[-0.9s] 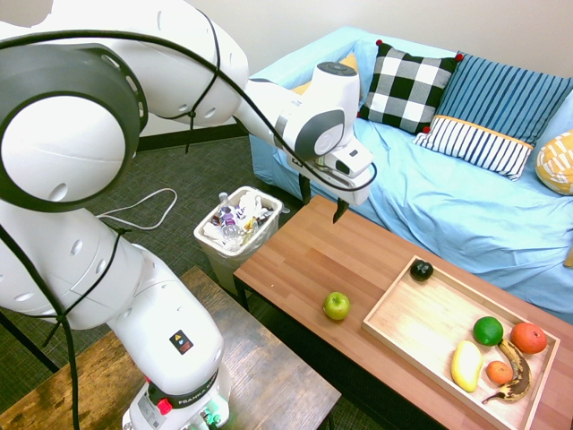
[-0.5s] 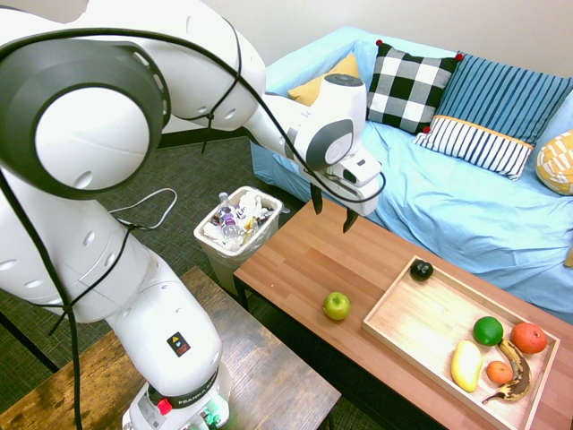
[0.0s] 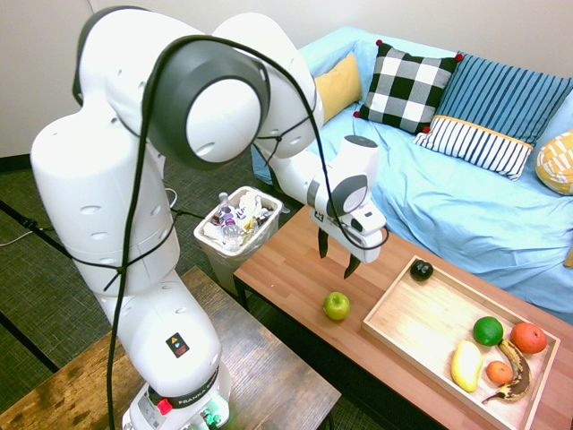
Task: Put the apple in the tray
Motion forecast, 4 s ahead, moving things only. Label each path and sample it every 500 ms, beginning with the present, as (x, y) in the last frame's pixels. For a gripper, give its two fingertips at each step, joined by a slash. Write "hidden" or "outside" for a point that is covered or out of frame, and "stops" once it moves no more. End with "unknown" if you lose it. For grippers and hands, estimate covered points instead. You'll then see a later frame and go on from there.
green apple: (337, 306) (337, 306) (337, 306) (341, 301) (354, 286) (399, 279) (423, 293) (424, 303) (421, 306)
gripper: (347, 271)/(326, 253) (348, 297)/(329, 278) (349, 311)/(331, 292) (346, 312)/(329, 292) (357, 296)/(343, 280) (411, 286)/(397, 268) (433, 301)/(419, 282) (431, 311)/(417, 292) (428, 314)/(415, 295)

